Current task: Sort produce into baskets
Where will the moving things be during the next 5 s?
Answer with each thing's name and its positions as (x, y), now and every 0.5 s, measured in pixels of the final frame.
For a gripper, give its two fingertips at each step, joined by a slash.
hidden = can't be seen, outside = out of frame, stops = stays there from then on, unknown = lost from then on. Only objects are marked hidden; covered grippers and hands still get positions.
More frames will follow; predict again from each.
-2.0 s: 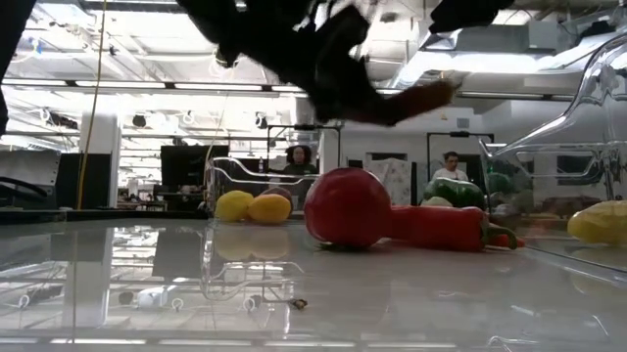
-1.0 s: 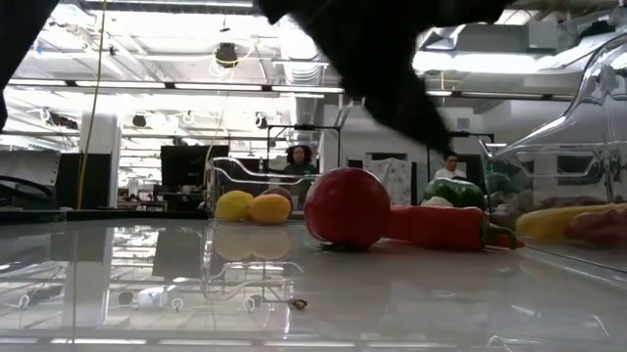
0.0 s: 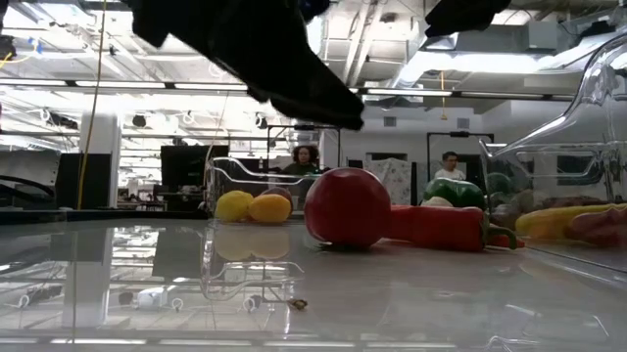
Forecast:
red pomegranate: (348, 208) (340, 173) (332, 138) (317, 127) (292, 153) (267, 178) (255, 189) stops
long red chili pepper: (431, 227) (431, 227) (431, 227) (431, 227) (431, 227) (431, 227) (431, 227) (431, 227) (431, 227) (438, 224) (443, 153)
robot's left gripper: (362, 127)/(362, 116) (366, 204)/(368, 209) (360, 193)/(361, 194) (308, 110)/(321, 115) (274, 147)/(287, 154) (274, 141)/(289, 149) (344, 147)/(346, 143) (389, 195)/(384, 210) (382, 226)/(381, 242) (378, 227)/(378, 233) (361, 202)/(360, 204)

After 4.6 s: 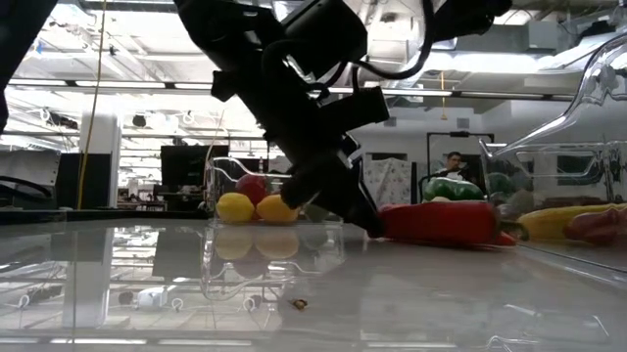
long red chili pepper: (440, 223) (444, 136) (505, 118) (593, 179) (595, 191) (600, 191) (600, 191) (603, 191) (609, 174) (606, 179) (603, 185)
orange carrot: (439, 227) (439, 227) (439, 227) (439, 227) (438, 225) (436, 222) (489, 89) (549, 145) (584, 200) stops
green bell pepper: (454, 202) (454, 202) (454, 202) (454, 202) (454, 202) (454, 202) (454, 202) (454, 202) (454, 202) (442, 206) (430, 209)
white garlic bulb: (437, 216) (437, 216) (437, 216) (437, 216) (438, 216) (441, 217) (437, 218) (437, 218) (437, 218) (408, 218) (380, 217)
robot's left gripper: (380, 228)/(380, 231) (360, 176)/(360, 177) (425, 99)/(427, 98) (418, 118)/(421, 120) (406, 227)/(400, 241) (387, 219)/(382, 225) (439, 117)/(441, 116) (486, 130)/(503, 128) (451, 158)/(465, 160) (455, 180)/(473, 194) (438, 202)/(448, 215)
robot's right gripper: (426, 27)/(426, 41) (433, 31)/(433, 44) (436, 25)/(436, 39) (435, 25)/(435, 39) (435, 24)/(435, 38) (435, 24)/(435, 38) (430, 17)/(431, 32) stops

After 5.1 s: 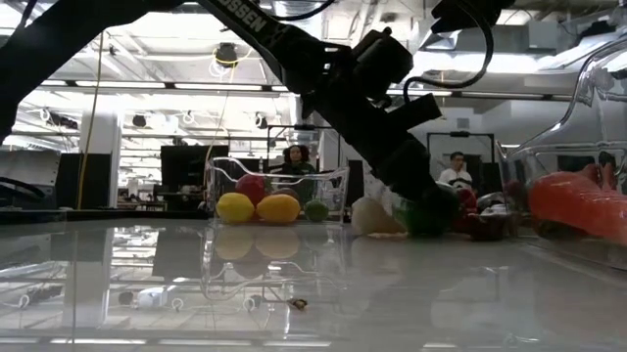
orange carrot: (582, 203) (582, 203) (582, 203) (582, 203) (584, 218) (586, 223) stops
green bell pepper: (428, 209) (417, 121) (429, 81) (519, 56) (605, 159) (611, 173) stops
white garlic bulb: (374, 217) (374, 217) (374, 217) (374, 217) (374, 217) (374, 217) (374, 217) (376, 216) (397, 191) (496, 97) (530, 203)
robot's left gripper: (437, 202)/(447, 214) (433, 108)/(429, 86) (449, 90)/(437, 60) (530, 28)/outside (539, 65)/(583, 28) (465, 150)/(480, 141) (384, 197)/(399, 198) (378, 222)/(389, 228) (401, 205)/(409, 205) (516, 73)/(533, 61) (555, 100)/(577, 80)
robot's right gripper: (431, 15)/(432, 31) (432, 16)/(432, 32) (432, 18)/(432, 33) outside/(440, 9) (434, 3)/(436, 19) (435, 3)/(436, 20) (429, 11)/(432, 26) (429, 7)/(431, 22) (429, 7)/(431, 22) (432, 5)/(436, 19) (434, 16)/(437, 29)

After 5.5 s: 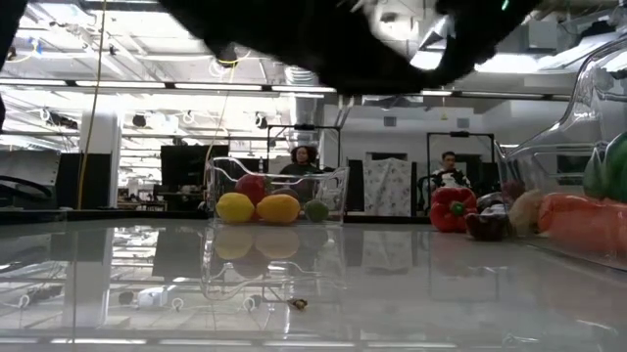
red bell pepper: (454, 209) (454, 209) (454, 209) (451, 194) (448, 176) (497, 96) (545, 120) (568, 165) stops
robot's left gripper: (425, 88)/(433, 78) (340, 101)/(345, 101) (305, 101)/(307, 101) (286, 100)/(291, 98) (286, 100)/(291, 96) (284, 104)/(290, 100) (285, 98)/(293, 92) stops
robot's right gripper: (424, 87)/(429, 89) (419, 156)/(418, 150) (426, 197)/(425, 186) (445, 218)/(442, 203) (437, 188)/(434, 180) (460, 79)/(453, 93) (543, 66)/(527, 91) (485, 107)/(497, 108) (477, 174)/(494, 172) (479, 207)/(498, 205) (488, 222)/(504, 218)

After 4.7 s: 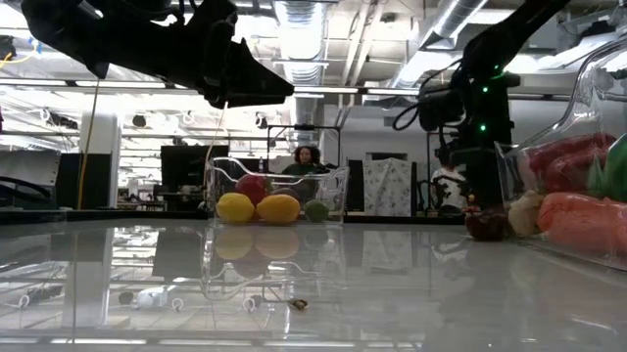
white garlic bulb: (529, 213) (529, 213) (529, 213) (529, 213) (529, 213) (529, 213) (529, 213) (529, 213) (529, 213) (539, 214) (551, 216)
dark purple eggplant: (496, 208) (489, 201) (478, 160) (493, 139) (527, 146) (561, 153) (567, 154) (567, 154) (567, 154) (576, 156) (588, 157)
robot's left gripper: (285, 99)/(293, 93) (285, 101)/(293, 95) (284, 103)/(292, 97) (284, 104)/(292, 98) (284, 104)/(292, 97) (285, 101)/(293, 94) (271, 103)/(279, 104) (244, 71)/(246, 67) (238, 66)/(242, 60) stops
robot's right gripper: (485, 217)/(503, 214) (489, 222)/(505, 218) (461, 175)/(474, 176) (480, 99)/(489, 116) (526, 75)/(529, 104) (457, 141)/(463, 151) (463, 191)/(450, 190) (467, 211)/(448, 206) (481, 222)/(458, 216) (497, 235)/(469, 223) (478, 229)/(452, 214)

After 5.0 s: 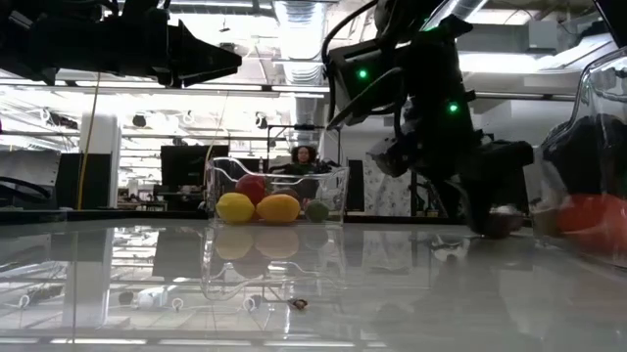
dark brown sweet potato: (498, 224) (495, 223) (492, 222) (490, 221) (493, 181) (515, 107) (548, 83) (556, 112) (560, 129) stops
robot's left gripper: (238, 69)/(242, 63) (238, 70)/(242, 64) (238, 73)/(242, 67) (238, 74)/(242, 69) (238, 75)/(242, 70) (238, 76)/(242, 71) (238, 67)/(239, 50) (226, 40)/(223, 14) (187, 59)/(191, 37) (177, 61)/(181, 43) (170, 83)/(169, 65)
robot's right gripper: (478, 229)/(452, 214) (460, 214)/(447, 203) (474, 225)/(467, 214) (482, 234)/(478, 228) (481, 198)/(476, 193) (502, 105)/(502, 110) (553, 98)/(550, 105) (534, 54)/(536, 68) (504, 54)/(495, 74) (502, 53)/(491, 69) (505, 73)/(493, 87)

